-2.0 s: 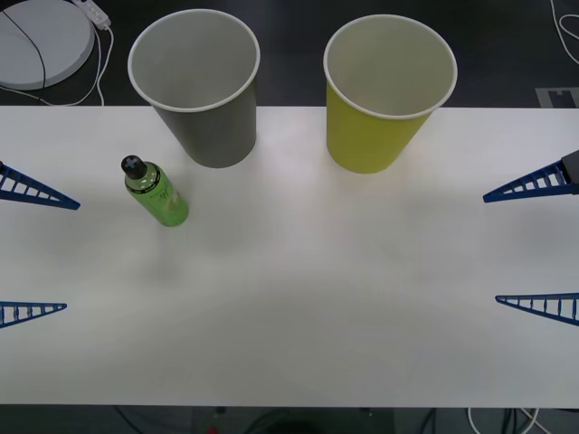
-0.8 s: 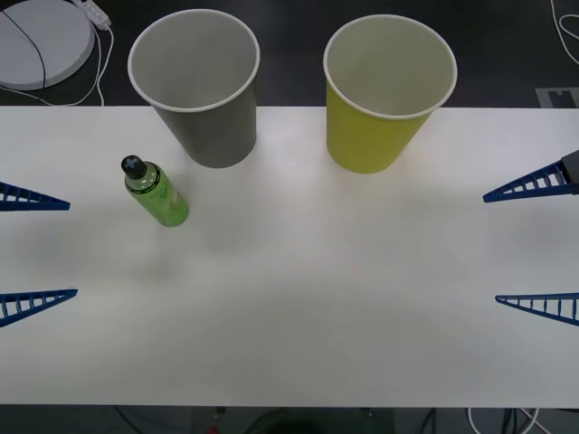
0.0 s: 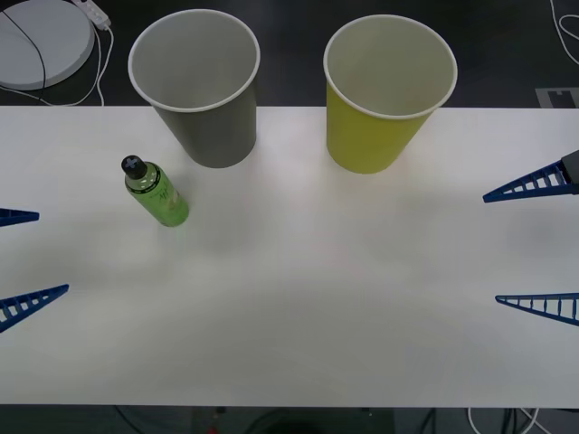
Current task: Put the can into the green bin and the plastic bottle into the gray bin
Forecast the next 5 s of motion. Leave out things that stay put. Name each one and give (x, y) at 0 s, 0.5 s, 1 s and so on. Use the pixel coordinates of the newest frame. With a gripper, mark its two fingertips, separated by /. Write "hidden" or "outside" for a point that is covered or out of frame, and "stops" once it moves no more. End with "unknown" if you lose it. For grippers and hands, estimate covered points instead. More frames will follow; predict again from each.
robot's left gripper: (65, 286)/(40, 220) (58, 281)/(21, 221) (69, 272)/(23, 222) (89, 265)/(40, 220) (114, 255)/(63, 214) (130, 245)/(81, 209) (137, 237)/(89, 203) (150, 223)/(103, 189) (165, 209)/(118, 179) (177, 203)/(129, 174) (184, 197)/(137, 169)

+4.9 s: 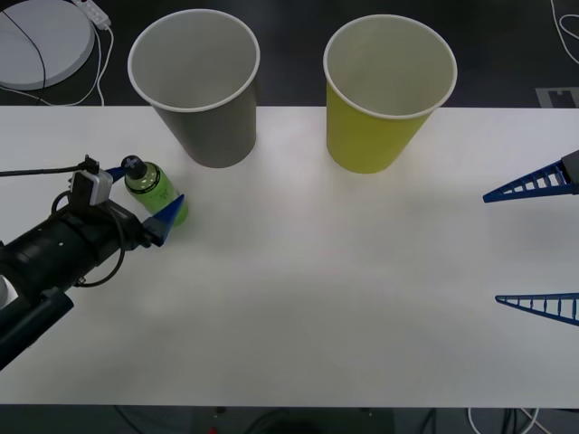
green plastic bottle: (156, 192) (156, 192) (156, 192) (154, 192) (152, 193) (147, 195) (131, 192) (114, 189) (86, 183) (65, 174) (53, 163)
robot's left gripper: (183, 198)/(136, 169) (186, 193)/(139, 165) (186, 193)/(139, 164) (170, 183)/(154, 173) (168, 182)/(157, 175) (163, 184)/(152, 177) (150, 187)/(140, 178) (131, 178)/(120, 170) (106, 170)/(94, 162) (88, 161)/(75, 151) (81, 151)/(69, 141)

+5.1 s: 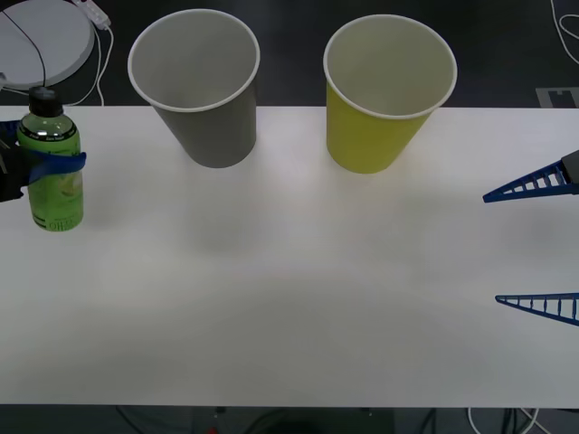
green plastic bottle: (52, 162) (49, 146) (56, 129) (66, 103) (76, 83) (86, 73) (97, 62) (108, 47) (121, 25) (134, 5) (155, 1)
robot's left gripper: (81, 149)/(68, 139) (81, 136)/(69, 124) (88, 120)/(77, 109) (100, 100)/(90, 88) (111, 74)/(100, 62) (131, 59)/(121, 47) (137, 53)/(129, 40) (140, 44)/(132, 32) (152, 18)/(143, 6) (175, 2)/outside outside

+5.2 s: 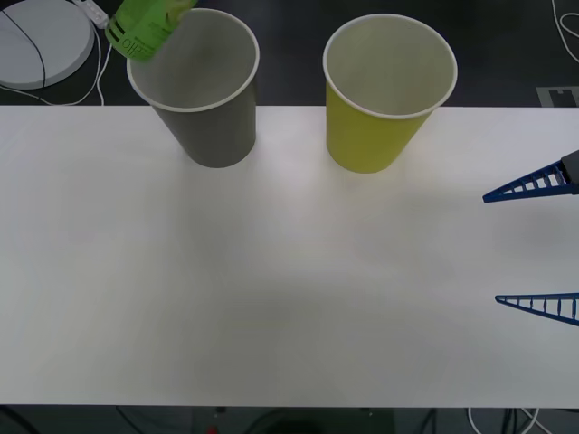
green plastic bottle: (164, 0) (175, 0) (175, 1) (197, 49) (215, 86) (218, 90) stops
robot's left gripper: outside outside (211, 1)/outside (223, 23)/outside (220, 22)/outside (203, 30)/outside (181, 39)/outside (157, 53)/outside (138, 78)/(108, 20) (116, 120)/(91, 61) (85, 182)/(75, 118)

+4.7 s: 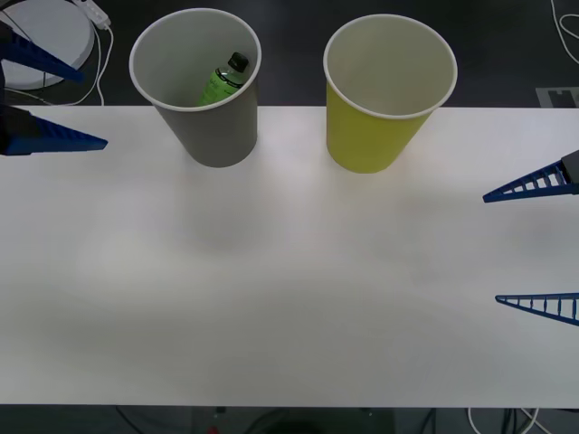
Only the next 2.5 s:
robot's left gripper: (105, 139)/(84, 79) (77, 196)/(72, 129) (57, 237)/(60, 159) (51, 275)/(60, 190) (52, 285)/(63, 197) (55, 285)/(66, 197)

